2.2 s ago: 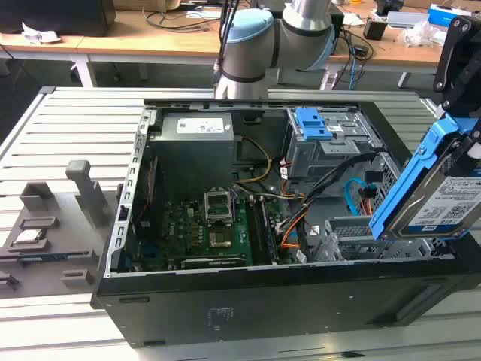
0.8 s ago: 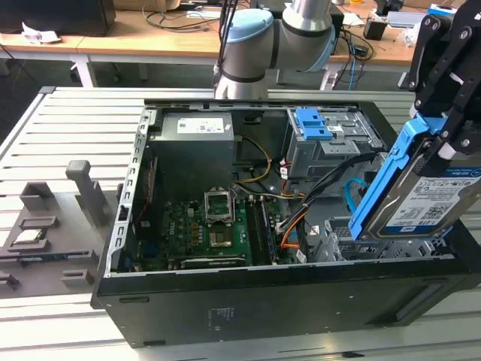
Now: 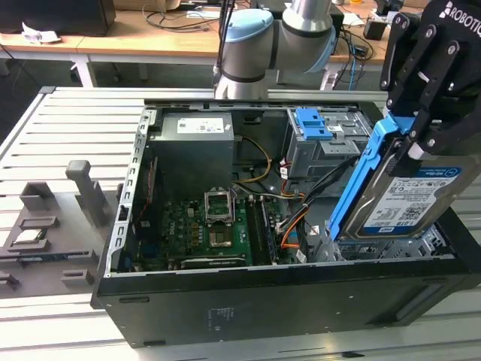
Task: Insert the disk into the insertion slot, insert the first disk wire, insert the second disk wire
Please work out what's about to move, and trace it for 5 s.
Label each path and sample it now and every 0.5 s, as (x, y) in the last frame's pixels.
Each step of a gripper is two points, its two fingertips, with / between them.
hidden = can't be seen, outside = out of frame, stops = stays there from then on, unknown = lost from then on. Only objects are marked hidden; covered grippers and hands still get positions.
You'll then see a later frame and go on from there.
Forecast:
hard disk in blue caddy: (410, 180) (392, 180) (377, 179) (364, 178) (365, 171) (367, 164) (372, 159) (390, 159) (408, 159) (419, 159) (431, 159)
black Robotiq gripper: (401, 175)/(396, 168) (379, 175)/(375, 167) (361, 174)/(358, 166) (346, 173)/(343, 165) (348, 165)/(345, 158) (350, 158)/(347, 150) (356, 152)/(353, 144) (376, 152)/(372, 144) (397, 152)/(392, 144) (410, 152)/(405, 144) (424, 152)/(419, 144)

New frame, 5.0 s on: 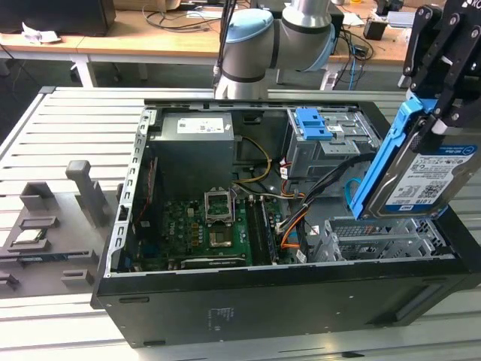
hard disk in blue caddy: (431, 159) (420, 166) (412, 171) (409, 175) (409, 175) (408, 177) (405, 180) (402, 183) (400, 187) (397, 190) (394, 193)
black Robotiq gripper: (424, 152)/(419, 144) (413, 159)/(408, 152) (404, 166)/(399, 158) (401, 170)/(396, 162) (401, 170)/(396, 162) (399, 171)/(395, 164) (397, 175)/(392, 167) (394, 178)/(390, 171) (391, 182)/(387, 174) (388, 185)/(384, 177) (386, 188)/(382, 181)

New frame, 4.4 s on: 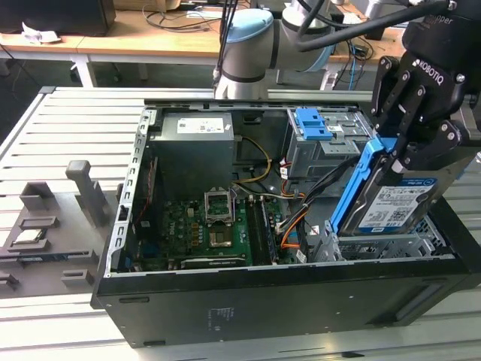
hard disk in blue caddy: (398, 190) (395, 193) (392, 196) (390, 199) (384, 208) (378, 217) (371, 227) (365, 236) (361, 242) stops
black Robotiq gripper: (389, 184)/(385, 177) (386, 188)/(382, 180) (384, 191)/(380, 184) (382, 195)/(378, 187) (379, 196)/(376, 188) (376, 196)/(373, 188) (374, 196)/(371, 188) (371, 196)/(369, 189) stops

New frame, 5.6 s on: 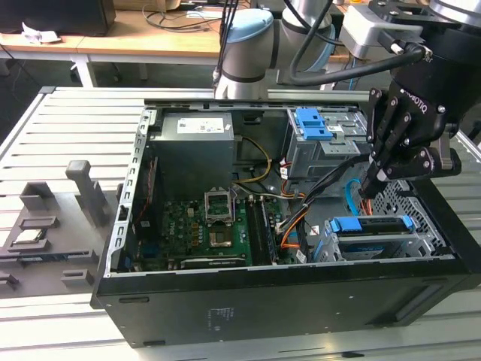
black Robotiq gripper: (370, 197)/(368, 190) (383, 182)/(380, 176) (383, 175)/(380, 170) (380, 172)/(377, 167) (376, 172)/(373, 167) (376, 174)/(372, 165) (378, 175)/(371, 162) (374, 181)/(371, 173) (373, 182)/(371, 176) (373, 184)/(371, 178) (376, 188)/(374, 183)

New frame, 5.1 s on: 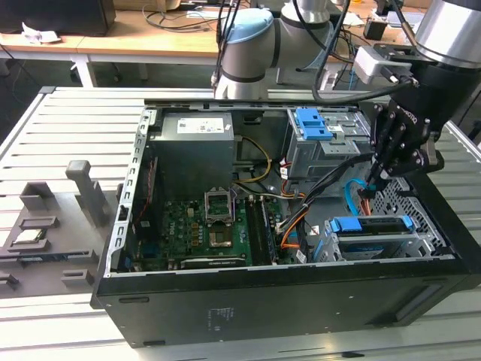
black power connector with red and orange wires: (376, 187) (383, 201) (387, 210) (390, 215) stops
black Robotiq gripper: (377, 189)/(374, 183) (383, 203)/(381, 198) (387, 212)/(384, 206) (389, 217)/(387, 212) stops

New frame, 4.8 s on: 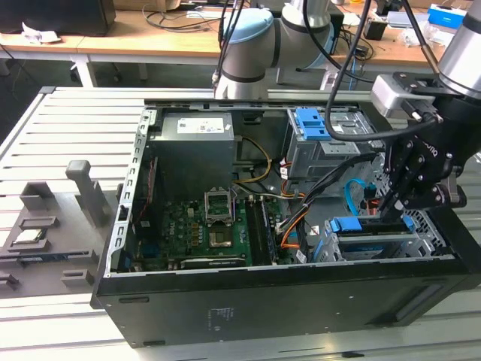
black Robotiq gripper: (389, 220)/(387, 214) (390, 221)/(388, 216) (390, 222)/(388, 217) (390, 223)/(388, 217) (393, 216)/(391, 210) (396, 209)/(393, 203) (400, 202)/(397, 195) (404, 194)/(401, 187) (407, 190)/(402, 182) (409, 193)/(401, 181) (410, 195)/(399, 179)

